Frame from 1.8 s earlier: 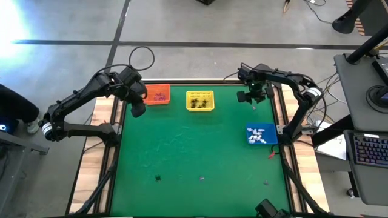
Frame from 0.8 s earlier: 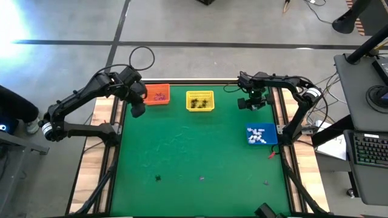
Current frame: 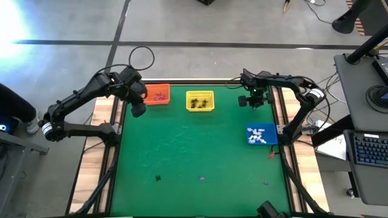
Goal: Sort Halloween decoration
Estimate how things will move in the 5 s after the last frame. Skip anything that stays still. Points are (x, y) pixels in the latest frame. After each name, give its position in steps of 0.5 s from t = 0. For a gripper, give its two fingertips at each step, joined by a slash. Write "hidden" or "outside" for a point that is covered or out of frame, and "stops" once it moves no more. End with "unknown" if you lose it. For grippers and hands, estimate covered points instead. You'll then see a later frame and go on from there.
robot's right gripper: (254, 108)/(255, 108) (253, 105)/(253, 105) (253, 103)/(253, 103) (247, 100)/(247, 100) (232, 99)/(232, 99) (217, 96)/(217, 96) (202, 92)/(202, 92) (181, 90)/(182, 90) (167, 93)/(168, 93) (163, 95)/(163, 95) (164, 93)/(164, 93)

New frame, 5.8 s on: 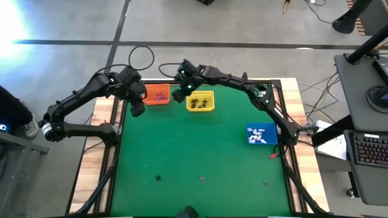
robot's right gripper: (174, 99)/(175, 98) (197, 101)/(199, 98) (207, 124)/(210, 119) (209, 148)/(213, 143) (216, 168)/(223, 165) (233, 184)/(241, 184) (245, 187)/(253, 188) (259, 189)/(266, 190) (265, 179)/(273, 181) (261, 180)/(268, 181) (263, 182)/(270, 183)

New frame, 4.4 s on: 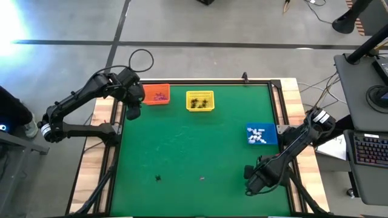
robot's right gripper: (263, 178)/(270, 180) (263, 182)/(270, 183) (264, 181)/(271, 182) (265, 184)/(271, 185) (269, 187)/(271, 187) (270, 189)/(270, 189) (262, 187)/(262, 187) (241, 177)/(242, 177) (223, 155)/(223, 155) (209, 134)/(210, 134) (201, 117)/(201, 117)

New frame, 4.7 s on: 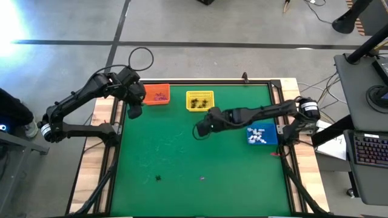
robot's right gripper: (206, 127)/(206, 127) (197, 109)/(197, 109) (189, 90)/(190, 90) (175, 90)/(175, 90) (165, 90)/(165, 90) (164, 96)/(164, 96) (166, 97)/(167, 97) (166, 95)/(166, 95) (166, 95)/(166, 95) (166, 96)/(166, 96) (163, 93)/(164, 92)

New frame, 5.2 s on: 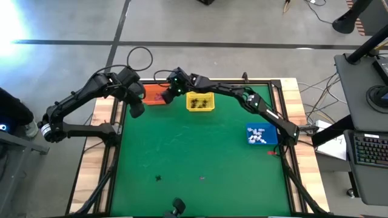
robot's left gripper: (142, 103)/(143, 105) (144, 104)/(145, 107) (145, 130)/(145, 132) (146, 142)/(145, 144) (156, 144)/(155, 148) (155, 148)/(152, 153) (158, 162)/(154, 168) (157, 170)/(153, 175) (160, 176)/(155, 180) (161, 176)/(157, 180) (159, 178)/(159, 178)
robot's right gripper: (164, 94)/(166, 92) (178, 89)/(180, 86) (196, 83)/(199, 80) (198, 86)/(201, 83) (210, 91)/(213, 88) (214, 94)/(217, 92) (213, 95)/(217, 93) (212, 100)/(215, 98) stops

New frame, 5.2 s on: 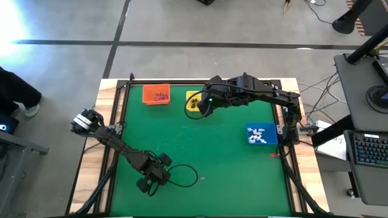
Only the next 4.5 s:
robot's left gripper: (158, 178)/(158, 178) (156, 176)/(156, 176) (156, 174)/(156, 174) (160, 164)/(160, 164) (168, 139)/(168, 139) (173, 120)/(173, 120) (185, 102)/(185, 102) (187, 102)/(187, 102) (188, 99)/(188, 99) (185, 98)/(185, 101)

